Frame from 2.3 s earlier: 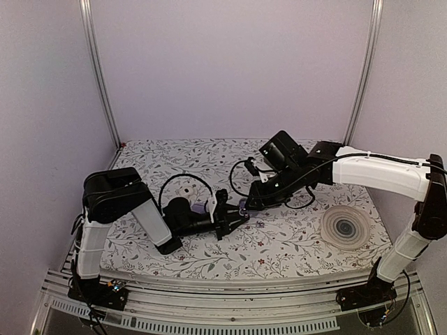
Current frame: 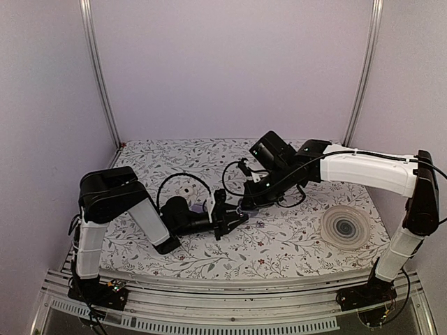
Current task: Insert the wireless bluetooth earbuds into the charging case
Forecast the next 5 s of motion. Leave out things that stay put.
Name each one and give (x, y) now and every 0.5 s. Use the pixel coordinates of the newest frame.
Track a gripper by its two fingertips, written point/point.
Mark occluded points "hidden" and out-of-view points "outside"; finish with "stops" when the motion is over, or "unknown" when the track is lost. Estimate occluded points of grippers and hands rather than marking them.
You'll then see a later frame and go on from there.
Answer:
purple charging case: (245, 208) (244, 209) (243, 211) (240, 207) (233, 205) (223, 203) (220, 221) (218, 241) (219, 255) (225, 260) (230, 259)
purple earbud: (240, 211) (238, 213) (237, 216) (236, 237) (236, 252) (238, 262) (238, 262) (238, 262) (238, 263) (238, 263) hidden
robot's left gripper: (245, 210)/(247, 217) (243, 213)/(245, 221) (243, 213)/(245, 220) (241, 215)/(243, 222) (237, 207)/(240, 213) (219, 206)/(223, 210) (200, 213)/(203, 219) (209, 241)/(211, 246) (216, 262)/(219, 266) (221, 265)/(224, 268) (225, 263)/(229, 267)
robot's right gripper: (243, 207)/(246, 207) (242, 210)/(245, 210) (241, 212)/(244, 212) (242, 218)/(245, 217) (245, 224)/(249, 223) (250, 251)/(258, 248) (243, 256)/(250, 254) (243, 262)/(250, 259) (238, 263)/(246, 261) (238, 264)/(245, 262) (235, 264)/(240, 263)

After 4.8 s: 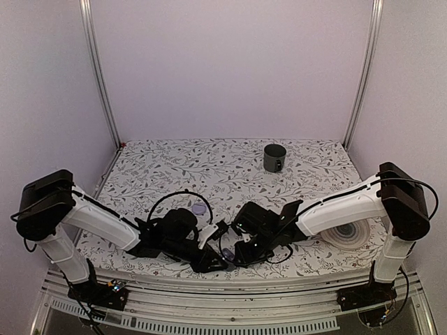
purple charging case: (228, 260) (232, 259) (232, 249) (232, 240) (233, 236) (234, 235) (236, 233) (236, 230) (234, 227) (232, 225) (231, 223)
purple earbud: hidden hidden hidden (237, 232) (237, 230) (235, 228) (231, 226) (227, 226) (225, 223) (223, 221) (221, 220)
robot's left gripper: (223, 263)/(227, 267) (226, 262)/(230, 266) (226, 254)/(229, 258) (224, 245)/(225, 251) (234, 238)/(232, 245) (234, 235)/(231, 240) (234, 234)/(231, 240) (233, 230)/(230, 236) (232, 228)/(229, 235) (230, 225)/(228, 233) (229, 224)/(227, 231)
robot's right gripper: (235, 265)/(242, 263) (236, 263)/(240, 262) (241, 254)/(245, 253) (236, 232)/(239, 231) (230, 223)/(232, 220) (231, 225)/(233, 222) (229, 225)/(231, 222) (224, 222)/(227, 219) (221, 220)/(223, 217) stops

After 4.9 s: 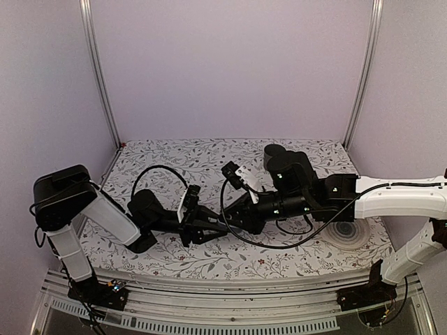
purple charging case: (231, 223) (231, 222) (231, 219) (229, 215) (230, 214) (228, 217) (225, 215) (222, 213) (218, 213) (214, 215) (215, 216)
purple earbud: (221, 220) hidden hidden (222, 213) (222, 212) (221, 216) (219, 215) (216, 214) (213, 215) (209, 217) (211, 218)
robot's left gripper: (229, 224)/(227, 232) (229, 223)/(227, 230) (229, 219)/(228, 227) (229, 217)/(228, 225) (229, 215)/(228, 224) (228, 220)/(227, 228) (227, 220)/(226, 227) (223, 215)/(223, 223) (215, 218)/(217, 225) (211, 220)/(213, 226) (212, 221)/(215, 227)
robot's right gripper: (220, 219)/(222, 216) (218, 221)/(224, 214) (219, 216)/(226, 208) (222, 204)/(228, 199) (224, 203)/(229, 199) (219, 210)/(226, 204) (217, 213)/(227, 205) (214, 206)/(230, 196) (252, 185)/(266, 182) (259, 231)/(267, 229) (257, 226)/(266, 225)

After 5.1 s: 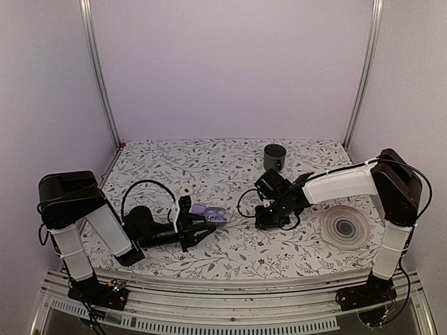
purple charging case: (216, 216) (217, 216) (216, 218) (214, 219) (207, 218) (206, 218) (209, 222) (211, 225) (213, 228) (215, 231) (217, 235)
purple earbud: (211, 218) (212, 218) (212, 220) (209, 221) (203, 220) (202, 221) (204, 224) (207, 227) (209, 231) (211, 234) (213, 237)
robot's left gripper: (213, 220)/(215, 227) (214, 219)/(216, 226) (215, 226)/(217, 232) (210, 222)/(213, 229) (204, 222)/(206, 229) (203, 223)/(206, 229) (203, 224)/(206, 230) (203, 226)/(206, 233) (214, 235)/(216, 244) (227, 238)/(229, 247) (231, 245)/(232, 253)
robot's right gripper: (257, 225)/(266, 224) (254, 228)/(258, 227) (249, 243)/(261, 236) (250, 254)/(257, 253) (244, 235)/(248, 235) (242, 232)/(251, 232) (236, 229)/(242, 228) (244, 239)/(246, 238) (245, 236)/(247, 235) (243, 236)/(245, 236) (243, 248)/(245, 247)

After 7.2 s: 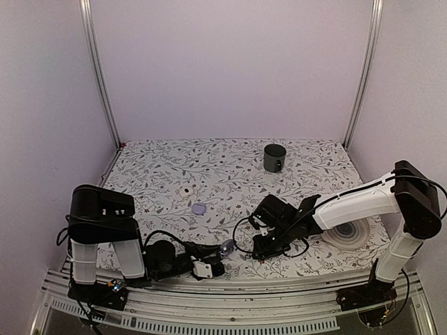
purple charging case: (226, 248) (225, 248) (225, 248) (223, 241) (221, 235) (220, 233) (219, 231) (219, 231) (219, 231) (220, 233) (226, 240)
purple earbud: (222, 252) (221, 252) (221, 252) (219, 245) (218, 240) (217, 237) (216, 235) (215, 235) (215, 235) (216, 238) (221, 244)
purple earbud: (247, 255) (245, 255) (245, 255) (245, 255) (245, 255) (245, 255) (245, 256) (243, 257) (243, 257) (242, 252) (243, 238)
robot's left gripper: (223, 248)/(224, 256) (221, 248)/(222, 256) (221, 248)/(222, 256) (220, 243)/(222, 251) (217, 235)/(220, 243) (217, 232)/(220, 240) (216, 231)/(219, 240) (215, 231)/(219, 240) (215, 231)/(218, 240) (215, 232)/(219, 240) (223, 240)/(225, 249)
robot's right gripper: (253, 257)/(258, 256) (247, 257)/(251, 256) (260, 257)/(268, 253) (261, 256)/(265, 248) (253, 251)/(256, 238) (252, 247)/(257, 235) (249, 255)/(254, 242) (243, 259)/(247, 247) (244, 258)/(246, 253) (246, 257)/(246, 257) (246, 237)/(246, 237)

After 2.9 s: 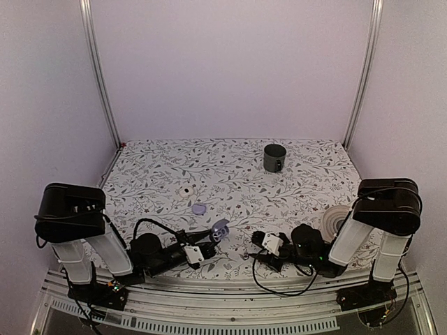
purple charging case: (219, 231) (219, 231) (219, 231) (220, 232) (225, 240) (234, 241) (238, 241) (240, 241) stops
purple earbud: (216, 235) (215, 235) (215, 235) (216, 237) (220, 244) (228, 244) (232, 244) (233, 244) stops
purple earbud: (245, 255) (243, 257) (243, 257) (242, 254) (242, 241) (248, 236) (253, 241) (252, 241) (249, 240) (246, 242) (241, 243)
robot's left gripper: (216, 231)/(219, 240) (215, 231)/(219, 240) (215, 231)/(218, 240) (215, 232)/(219, 240) (221, 240)/(224, 249) (229, 242)/(230, 252) (232, 244)/(232, 254) (236, 241)/(236, 250) (236, 243)/(236, 252) (236, 243)/(236, 252) (239, 241)/(239, 250)
robot's right gripper: (249, 254)/(254, 242) (243, 259)/(247, 246) (244, 259)/(246, 252) (246, 257)/(246, 256) (247, 240)/(247, 240) (255, 237)/(255, 236) (257, 240)/(257, 240) (257, 244)/(257, 243) (254, 241)/(254, 241) (253, 243)/(253, 243) (250, 244)/(250, 243)

